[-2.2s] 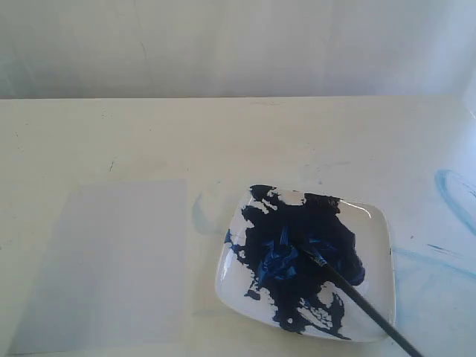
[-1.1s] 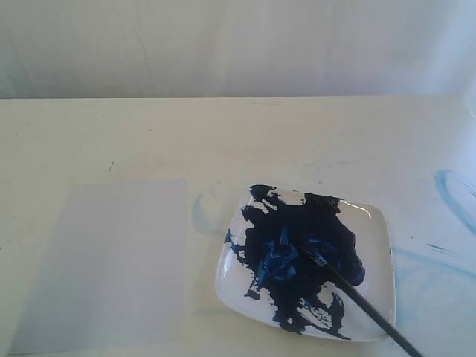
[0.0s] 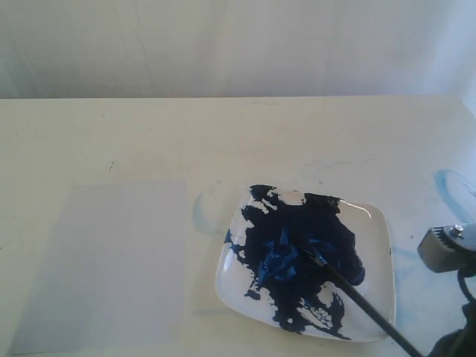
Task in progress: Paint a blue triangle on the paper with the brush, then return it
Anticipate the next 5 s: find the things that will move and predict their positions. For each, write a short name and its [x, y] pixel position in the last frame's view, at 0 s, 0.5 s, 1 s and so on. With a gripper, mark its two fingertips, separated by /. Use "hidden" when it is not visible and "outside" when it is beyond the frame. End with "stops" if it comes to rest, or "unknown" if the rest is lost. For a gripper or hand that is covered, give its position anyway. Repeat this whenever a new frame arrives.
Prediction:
black paintbrush: [369, 309] [373, 299] [378, 289] [382, 280] [382, 275] [382, 274] [382, 274] [385, 262] [387, 251] stops
robot's right gripper: outside outside outside [437, 319]/[437, 319] [439, 312]/[439, 312] [432, 288]/[432, 288] [424, 309]/[424, 309] [427, 295]/[428, 295] [420, 249]/[420, 250] [429, 283]/[429, 283] [450, 280]/[466, 306]

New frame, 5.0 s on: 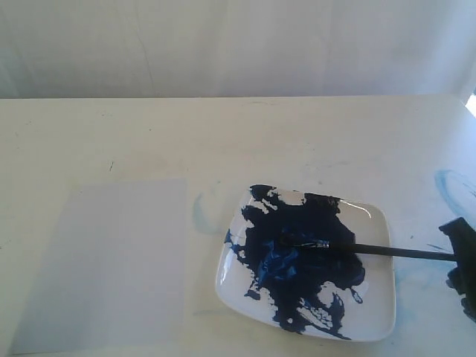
black paintbrush: [387, 251] [387, 251] [387, 251] [387, 251] [387, 251] [387, 251] [387, 251] [387, 252] [387, 254] [387, 257] [387, 267]
robot's right gripper: [450, 280]/[466, 306] [441, 250]/[463, 283] [442, 255]/[456, 291] [428, 245]/[441, 279] [426, 238]/[440, 271] [433, 243]/[448, 275] [434, 245]/[450, 277] [429, 249]/[446, 280] [425, 256]/[441, 286] [429, 260]/[443, 287] [432, 263]/[441, 281]

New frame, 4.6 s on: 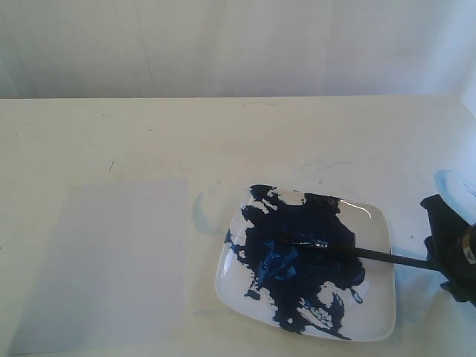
black paintbrush: [387, 257] [388, 270] [387, 279] [393, 224] [408, 142] [406, 117] [392, 129] [379, 142] [377, 146] [379, 144] [385, 130]
robot's right gripper: [430, 260]/[444, 286] [430, 262]/[438, 280] [434, 273]/[437, 281] [450, 227]/[453, 235] [434, 61]/[441, 65] [395, 4]/[402, 6] [386, 73]/[393, 73] [367, 99]/[373, 97] [365, 106]/[372, 105] [371, 105]/[378, 104] [380, 76]/[387, 74]

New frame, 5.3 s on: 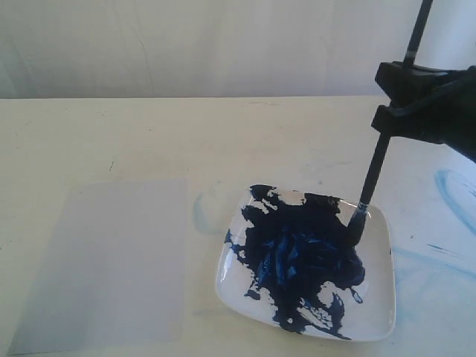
black paintbrush: [393, 113] [345, 85] [320, 77] [329, 98] [335, 111] [334, 113] stops
robot's left gripper: outside outside outside outside outside outside outside [69, 271]/[71, 272] [34, 255]/[36, 256] [36, 269]/[39, 269] [39, 268]/[41, 269]
robot's right gripper: [382, 69]/[390, 68] [332, 17]/[341, 17] [312, 5]/[322, 4] [317, 36]/[326, 35] [329, 44]/[337, 43] [329, 44]/[338, 43] [327, 53]/[335, 52] stops

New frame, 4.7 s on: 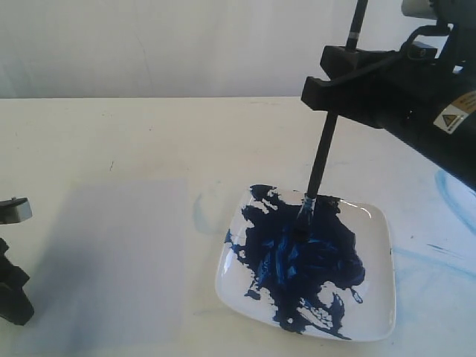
black paintbrush: [332, 115] [332, 115] [196, 93] [140, 109] [107, 125] [109, 132] [124, 130] [124, 125] [81, 129] [73, 141] [72, 138]
robot's left gripper: [39, 273]/[41, 274] [41, 273]/[43, 273] [41, 273]/[43, 273] [41, 273]/[43, 273] [41, 273]/[43, 274] [41, 273]/[43, 274] [41, 273]/[43, 273] [41, 273]/[43, 274] [41, 273]/[43, 274] [41, 273]/[43, 274] [38, 284]/[40, 284]
robot's right gripper: [327, 54]/[335, 54] [327, 54]/[335, 54] [188, 35]/[197, 34] [97, 61]/[106, 60] [92, 67]/[102, 66] [89, 87]/[97, 85] [112, 90]/[120, 88] [125, 88]/[133, 86] [54, 74]/[63, 71] [45, 90]/[54, 88] [45, 91]/[55, 88]

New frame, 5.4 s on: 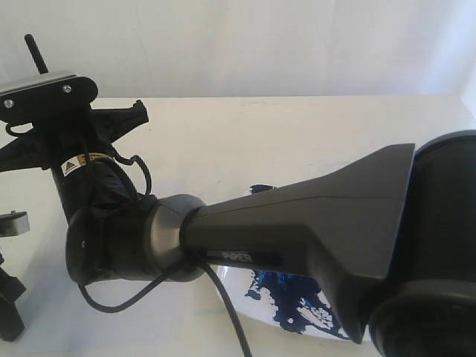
black paintbrush: [75, 138] [86, 138] [90, 139] [96, 141] [100, 149] [100, 159] [103, 167] [108, 176] [121, 179] [116, 162] [88, 134]
robot's right gripper: [49, 92]/[58, 89] [57, 96]/[67, 94] [64, 99]/[73, 96] [65, 107]/[73, 104] [70, 112]/[79, 110] [78, 121]/[87, 118] [83, 128]/[92, 126] [91, 133]/[100, 130] [103, 134]/[112, 132] [108, 124]/[117, 122] [58, 68]/[68, 65]

